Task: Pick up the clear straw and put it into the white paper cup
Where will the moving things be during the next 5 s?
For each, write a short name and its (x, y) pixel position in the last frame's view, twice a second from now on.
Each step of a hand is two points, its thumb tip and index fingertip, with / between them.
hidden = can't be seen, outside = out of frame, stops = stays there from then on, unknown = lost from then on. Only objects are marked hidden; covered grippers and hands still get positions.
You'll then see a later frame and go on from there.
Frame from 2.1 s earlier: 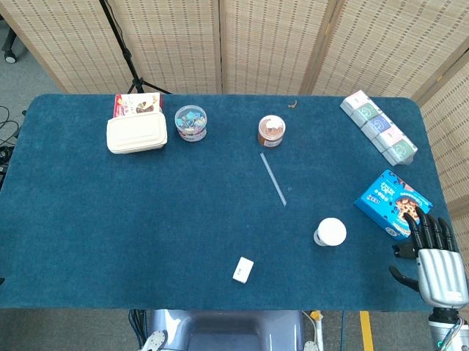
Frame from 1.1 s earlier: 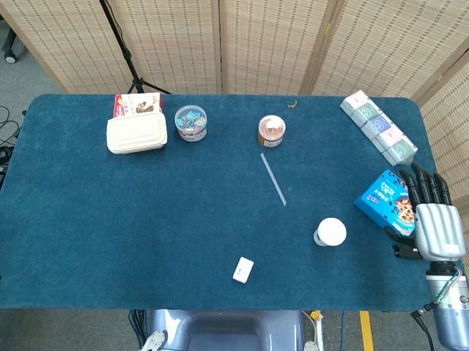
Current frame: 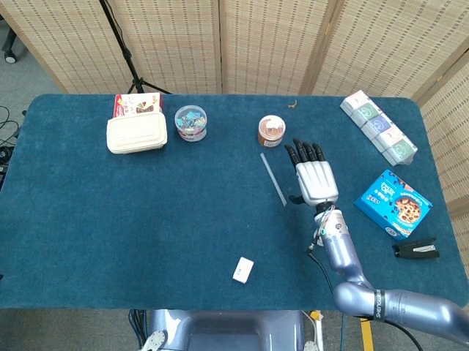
right robot hand: (289, 197)/(286, 146) (282, 205)/(274, 159) (280, 200)/(275, 155) (274, 200)/(269, 155) (276, 203)/(270, 159) (295, 200)/(286, 158) (311, 187)/(303, 139) (284, 181)/(289, 146) (273, 178)/(279, 156) (265, 177)/(273, 157) (268, 179)/(277, 161)

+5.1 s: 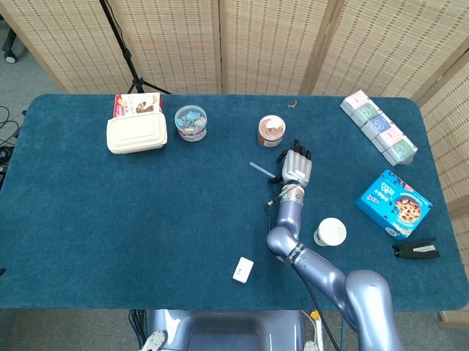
clear straw: (276, 178) (276, 178) (276, 177) (277, 175) (278, 173) (272, 169) (274, 165) (289, 175) (306, 188) (316, 204) (326, 215)
right robot hand: (269, 180)/(278, 162) (269, 181)/(277, 165) (270, 180)/(276, 168) (272, 179)/(276, 171) (272, 177)/(276, 172) (267, 173)/(268, 167) (274, 169)/(275, 163) (290, 179)/(291, 172) (307, 192)/(308, 184) (315, 207)/(317, 199) (326, 219)/(326, 211)
left robot hand: (4, 270)/(0, 219) (4, 270)/(0, 218) (4, 270)/(0, 219) (4, 270)/(0, 219) (4, 271)/(0, 219) (5, 271)/(0, 220) (7, 274)/(0, 222) (8, 276)/(0, 224) (8, 277)/(0, 226) stops

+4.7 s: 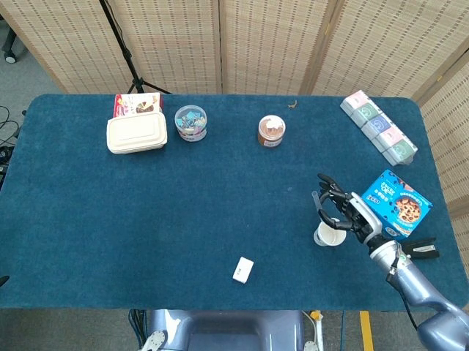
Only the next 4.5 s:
clear straw: (320, 208) (331, 219) (330, 222) (325, 225) (323, 227) (322, 227) (319, 235) stops
right robot hand: (320, 211)/(321, 203) (331, 224)/(330, 217) (330, 226)/(329, 218) (325, 227)/(324, 219) (323, 228)/(322, 221) (325, 228)/(322, 219) (329, 229)/(322, 211) (338, 228)/(336, 190) (358, 232)/(362, 179) (380, 238)/(388, 181)

